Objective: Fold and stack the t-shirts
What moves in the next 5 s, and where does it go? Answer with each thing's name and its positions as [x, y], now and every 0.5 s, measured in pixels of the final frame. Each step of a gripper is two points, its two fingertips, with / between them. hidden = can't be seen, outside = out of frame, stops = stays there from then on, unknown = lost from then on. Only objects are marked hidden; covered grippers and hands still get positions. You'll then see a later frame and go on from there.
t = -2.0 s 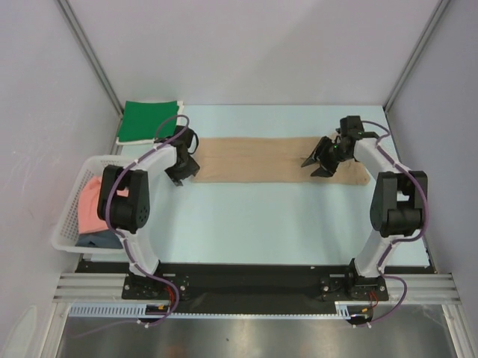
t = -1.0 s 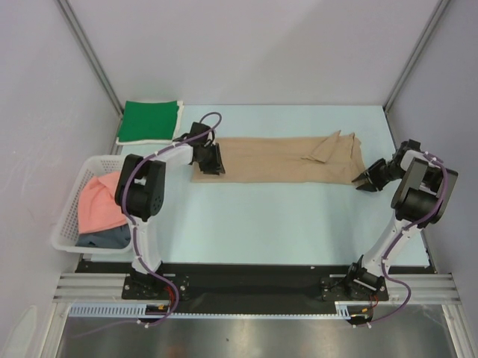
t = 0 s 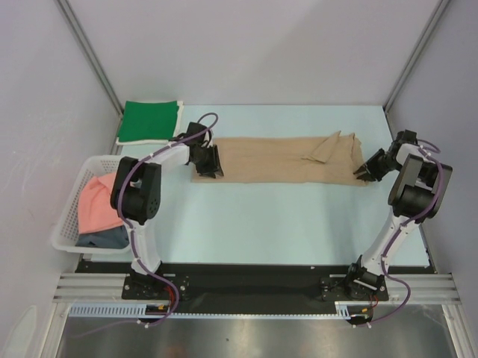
robot's left gripper: [215, 176]/[222, 174] [207, 177]/[216, 175] [208, 172]/[216, 170] [208, 172]/[217, 170] [209, 173]/[217, 170] [207, 172]/[216, 170] [207, 172]/[215, 169] [207, 174]/[215, 171] [218, 168]/[227, 165] [286, 166]/[296, 163] [303, 153]/[310, 148]
robot's right gripper: [355, 174]/[358, 178] [348, 145]/[361, 156] [326, 155]/[329, 164] [322, 155]/[324, 163] [322, 161]/[324, 168] [324, 158]/[326, 165] [320, 161]/[320, 161] [307, 165]/[307, 168] [334, 136]/[344, 147] [342, 163]/[353, 173] [343, 154]/[352, 161]

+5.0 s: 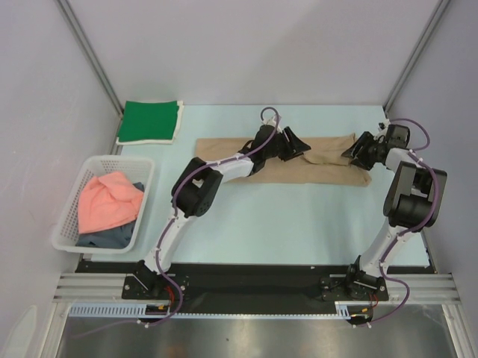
robot's left gripper: [303, 153]/[310, 148] [302, 164]/[311, 157] [304, 161]/[311, 156] [315, 151]/[315, 151] [304, 160]/[312, 157] [295, 153]/[298, 153] [298, 154]/[304, 153] [311, 149]/[314, 148] [304, 161]/[307, 159] [300, 162]/[303, 160] [303, 157]/[306, 157]
robot's right gripper: [343, 155]/[351, 162] [340, 155]/[348, 162] [338, 153]/[346, 159] [341, 143]/[341, 143] [340, 140]/[341, 141] [344, 144]/[347, 148] [349, 146]/[354, 153] [333, 139]/[335, 142] [315, 147]/[316, 148] [328, 140]/[330, 143] [327, 131]/[329, 135]

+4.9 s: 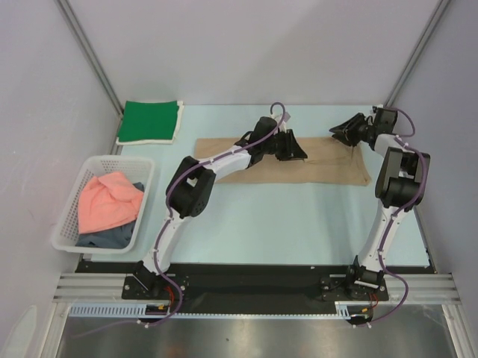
tan t-shirt: [282, 160] [282, 160] [282, 160] [282, 160] [282, 160] [280, 160] [279, 164] [277, 175] [284, 188] stops
robot's left gripper: [303, 157]/[306, 157] [275, 141]/[281, 141] [201, 175]/[221, 173] [190, 192]/[203, 182] [194, 187]/[202, 177] [197, 178]/[197, 178] [209, 201]/[209, 201] [249, 238]/[249, 238] [272, 259]/[283, 265] [256, 213]/[273, 219] [221, 219]/[239, 222]
robot's right gripper: [330, 131]/[332, 136] [297, 152]/[297, 152] [308, 126]/[315, 139] [337, 174]/[347, 191] [345, 187]/[352, 202] [349, 175]/[353, 188] [350, 165]/[352, 170] [333, 140]/[337, 144] [322, 128]/[324, 130] [322, 120]/[323, 122] [349, 126]/[362, 137]

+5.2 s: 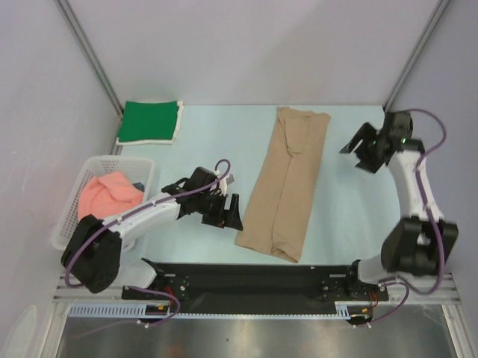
robot's left gripper: [224, 226]/[242, 228] [229, 231]/[241, 233] [232, 232]/[243, 233] [236, 237]/[238, 237] [235, 240]/[235, 240] [238, 235]/[238, 235] [228, 232]/[244, 235] [263, 236]/[277, 241] [270, 238]/[279, 241] [275, 240]/[281, 242] [273, 243]/[275, 243]
robot's right gripper: [342, 152]/[357, 165] [299, 239]/[308, 247] [293, 251]/[301, 260] [298, 259]/[298, 259] [299, 261]/[299, 261] [299, 256]/[299, 256] [300, 261]/[302, 263] [299, 257]/[307, 263] stops

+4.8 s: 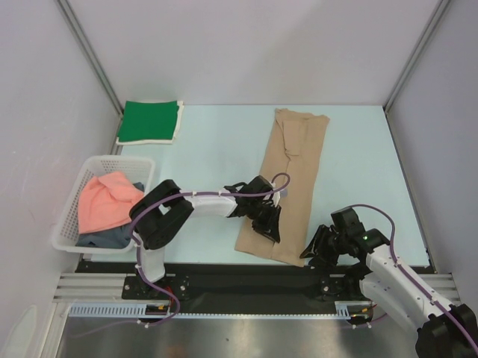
tan t-shirt: [285, 187] [285, 187] [285, 187] [285, 187] [285, 187] [285, 187] [290, 176] [292, 160] stops
robot's left gripper: [278, 241]/[279, 241] [262, 234]/[274, 239] [223, 229]/[236, 231] [226, 238]/[235, 237] [234, 244]/[240, 244] [238, 248]/[241, 248] [254, 213]/[254, 213] [270, 165]/[270, 165] [270, 153]/[270, 153] [261, 153]/[271, 150] [242, 158]/[255, 158]
robot's right gripper: [301, 257]/[308, 263] [300, 258]/[307, 263] [297, 257]/[305, 263] [297, 257]/[304, 263] [295, 256]/[302, 262] [295, 256]/[300, 261] [302, 239]/[302, 239] [319, 176]/[319, 176] [318, 169]/[318, 169] [320, 157]/[325, 163] [318, 170]/[331, 180]

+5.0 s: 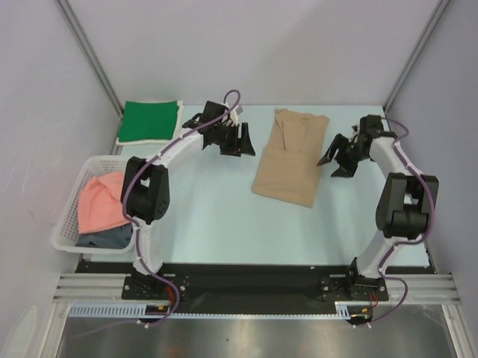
tan t-shirt: [292, 158] [292, 158] [292, 158] [292, 158] [292, 158] [292, 158] [287, 166] [279, 185] [279, 196] [280, 185] [282, 178]
robot's left gripper: [242, 156]/[255, 155] [244, 185]/[258, 183] [249, 195]/[257, 184] [251, 192]/[255, 182] [251, 192]/[255, 184] [254, 190]/[256, 185] [253, 194]/[253, 194] [243, 225]/[243, 225] [236, 238]/[236, 238] [248, 182]/[248, 182] [258, 153]/[258, 153]
robot's right gripper: [319, 165]/[332, 175] [309, 207]/[319, 219] [309, 202]/[312, 217] [310, 197]/[311, 208] [310, 197]/[310, 206] [310, 197]/[310, 206] [311, 208]/[311, 208] [308, 231]/[308, 231] [303, 256]/[303, 256] [313, 202]/[313, 202] [313, 168]/[313, 168]

